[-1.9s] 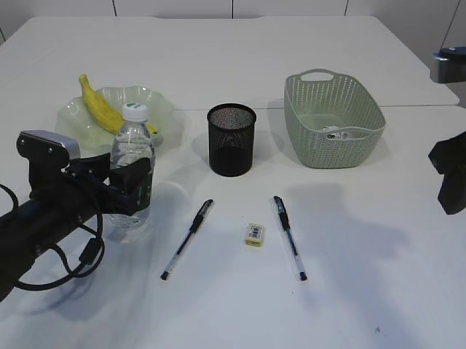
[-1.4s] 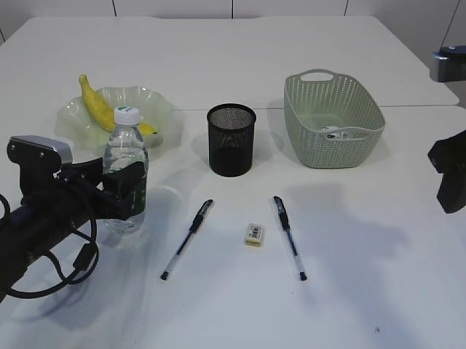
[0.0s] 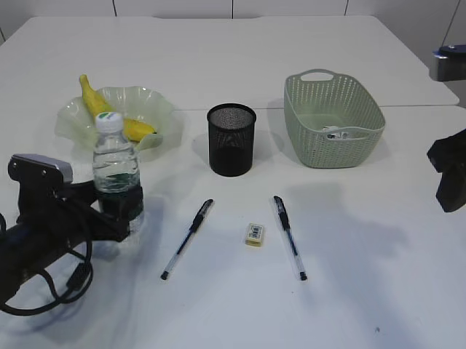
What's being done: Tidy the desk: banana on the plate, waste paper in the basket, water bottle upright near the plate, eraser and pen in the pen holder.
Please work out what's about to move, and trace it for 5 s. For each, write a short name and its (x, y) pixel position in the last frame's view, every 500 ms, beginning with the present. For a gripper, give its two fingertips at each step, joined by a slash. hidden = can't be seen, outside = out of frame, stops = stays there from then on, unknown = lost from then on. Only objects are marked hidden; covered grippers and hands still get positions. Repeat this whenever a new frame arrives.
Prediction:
water bottle with green label: (117, 178) (103, 190) stops
robot's left gripper: (107, 192)/(134, 198) (99, 207)/(129, 214) (90, 195)/(124, 203) (81, 161)/(118, 169) (73, 138)/(112, 147) (40, 88)/(83, 95) (24, 85)/(68, 89) outside/(42, 87) outside/(1, 95) outside/(12, 151) outside
robot's right gripper: (449, 204)/outside (450, 203)/outside (450, 202)/outside (450, 201)/outside (450, 201)/outside (450, 201)/outside (450, 201)/outside (446, 196)/outside (443, 192)/outside stops

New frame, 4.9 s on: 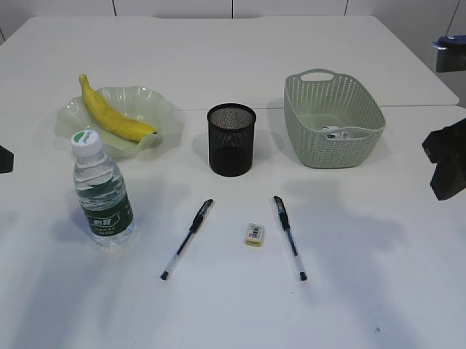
robot's left gripper: outside/(3, 163) outside outside outside outside outside outside outside outside stops
robot's right gripper: (443, 192)/outside (422, 194)/(458, 192) (390, 174)/(425, 171) (295, 181)/(329, 178) (241, 207)/(274, 208) (226, 227)/(257, 232) (237, 219)/(266, 225) (238, 225)/(267, 230) (247, 222)/(274, 228) (247, 228)/(273, 233) (246, 232)/(272, 236)

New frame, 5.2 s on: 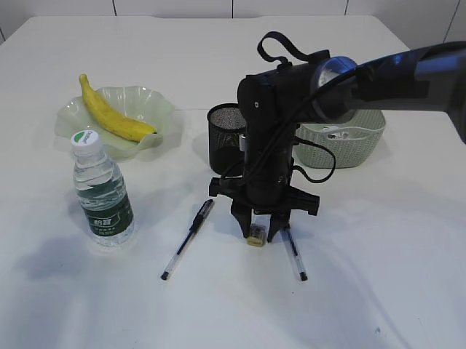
small yellow eraser: (256, 235) (258, 235) (258, 235) (244, 199) (238, 143) (246, 112) (244, 100) (238, 98) (234, 104) (232, 160) (232, 160)
robot's right gripper: (249, 234)/(268, 238) (253, 234)/(263, 236) (253, 235)/(263, 236) (240, 203)/(250, 204) (232, 132)/(242, 133) (245, 112)/(255, 113) (241, 92)/(251, 93) (236, 101)/(245, 103) (231, 96)/(241, 97) (225, 94)/(245, 97) (239, 109)/(261, 109)

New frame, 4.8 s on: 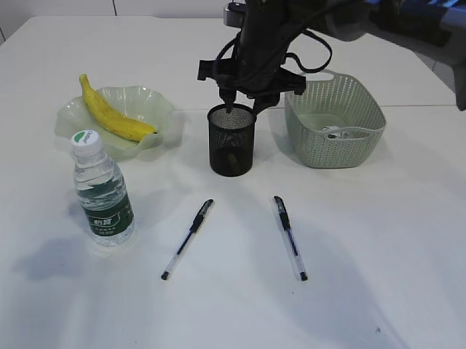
robot's right gripper: (231, 106)/(253, 109) (228, 112)/(250, 111) (251, 142)/(273, 138) (289, 164)/(308, 157) (295, 180)/(313, 174) (291, 175)/(308, 168) (280, 210)/(306, 203) (271, 219)/(297, 215) (277, 211)/(303, 209) (282, 219)/(309, 217) (278, 221)/(304, 219)

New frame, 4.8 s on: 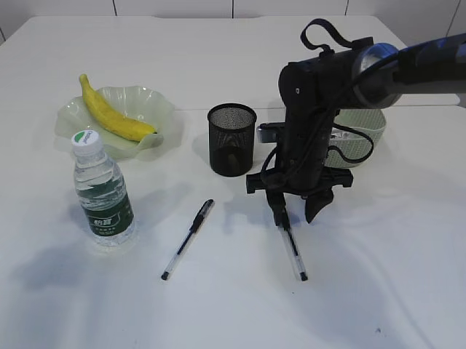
clear pen with black cap: (290, 238) (290, 238) (290, 238) (291, 235) (294, 220) (290, 162) (271, 88) (251, 69) (236, 99) (221, 130) hidden
robot's right gripper: (279, 221)/(306, 219) (277, 227)/(302, 225) (282, 230)/(296, 229) (288, 229)/(291, 229) (285, 207)/(289, 206) (290, 152)/(293, 152) (267, 77)/(270, 77) (249, 51)/(252, 51) (233, 57)/(237, 57) (227, 72)/(236, 71) (237, 97)/(248, 97)

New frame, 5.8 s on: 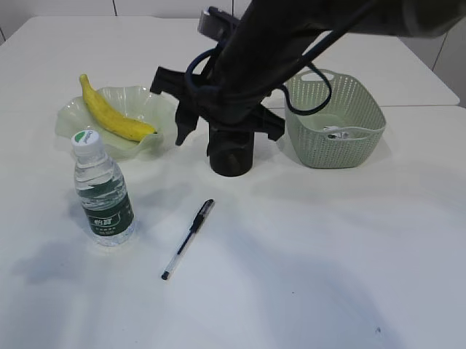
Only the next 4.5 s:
clear pen with black cap: (188, 239) (188, 239) (188, 239) (188, 239) (188, 239) (188, 239) (190, 240) (200, 246) (220, 239) (237, 207)
robot's right gripper: (185, 138)/(210, 147) (193, 189)/(216, 198) (177, 208)/(198, 218) (186, 211)/(207, 220) (189, 222)/(209, 231) (190, 224)/(210, 233) (191, 228)/(208, 235) (199, 234)/(203, 234) (221, 215)/(224, 214) (225, 186)/(228, 185)

